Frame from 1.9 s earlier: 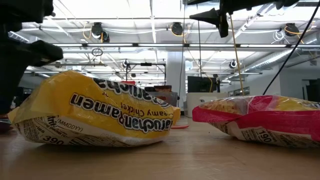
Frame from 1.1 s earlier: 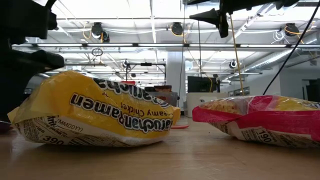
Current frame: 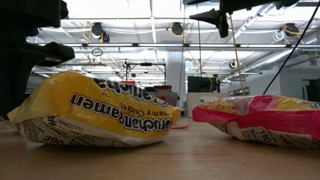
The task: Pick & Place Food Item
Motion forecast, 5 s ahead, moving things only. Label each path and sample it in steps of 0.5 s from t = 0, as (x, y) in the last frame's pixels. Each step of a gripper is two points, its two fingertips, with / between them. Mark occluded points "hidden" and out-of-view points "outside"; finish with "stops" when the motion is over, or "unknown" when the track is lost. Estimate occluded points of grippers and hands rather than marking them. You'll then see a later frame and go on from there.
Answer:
iridescent metal spoon: (7, 118) (12, 90) (66, 57) (121, 23) (157, 2) (171, 2) stops
robot's left gripper: outside (19, 79)/(18, 79) outside (143, 3)/(143, 2) outside outside outside outside outside stops
robot's right gripper: (186, 10)/(188, 22) (186, 10)/(188, 22) (186, 9)/(188, 21) outside/(186, 12) (185, 0)/(185, 13) outside/(183, 10) outside/(179, 5) outside/(176, 4) outside outside outside

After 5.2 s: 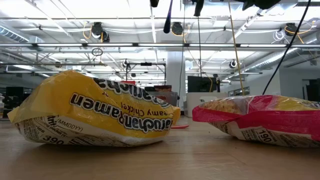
iridescent metal spoon: (171, 1) (171, 1) (173, 1) (173, 1) (178, 1) (182, 11) (186, 37) (196, 52) (198, 58) stops
robot's right gripper: outside outside outside outside outside outside (175, 35)/(175, 35) (188, 49)/(188, 49) (189, 58)/(189, 58) stops

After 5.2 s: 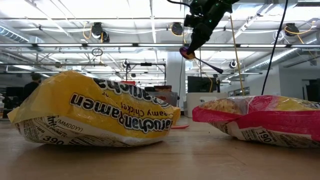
iridescent metal spoon: (198, 59) (198, 59) (196, 58) (197, 58) (203, 76) (204, 81) (202, 84) (200, 88) (198, 90) stops
robot's right gripper: (187, 57)/(187, 57) (187, 57)/(187, 57) (185, 56)/(185, 56) (188, 58)/(188, 58) (198, 79)/(197, 79) (198, 83)/(198, 83) (192, 89)/(192, 89) (193, 94)/(193, 94) (192, 94)/(192, 94) (191, 93)/(191, 93) (189, 92)/(189, 92)

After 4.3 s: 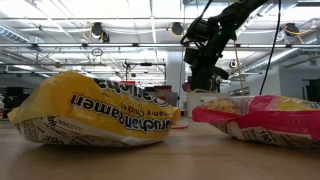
robot's right gripper: (191, 93)/(191, 93) (189, 92)/(189, 92) (189, 92)/(189, 92) (189, 92)/(189, 92) (189, 92)/(189, 92) (188, 92)/(188, 92) (188, 92)/(188, 92) (191, 99)/(191, 99) (196, 102)/(196, 102) (195, 102)/(195, 102) (196, 106)/(194, 105)

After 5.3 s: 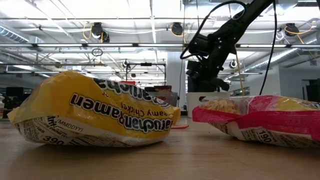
robot's left gripper: outside outside outside outside outside outside outside (46, 6)/outside (27, 8)/outside outside outside
robot's right gripper: (195, 105)/(192, 103) (192, 95)/(189, 92) (186, 71)/(185, 69) (177, 1)/(177, 8) outside/(177, 2) outside/(173, 1) outside/(163, 2) (151, 5)/(152, 15) outside/(162, 8) (186, 3)/(185, 15) (188, 4)/(187, 16)

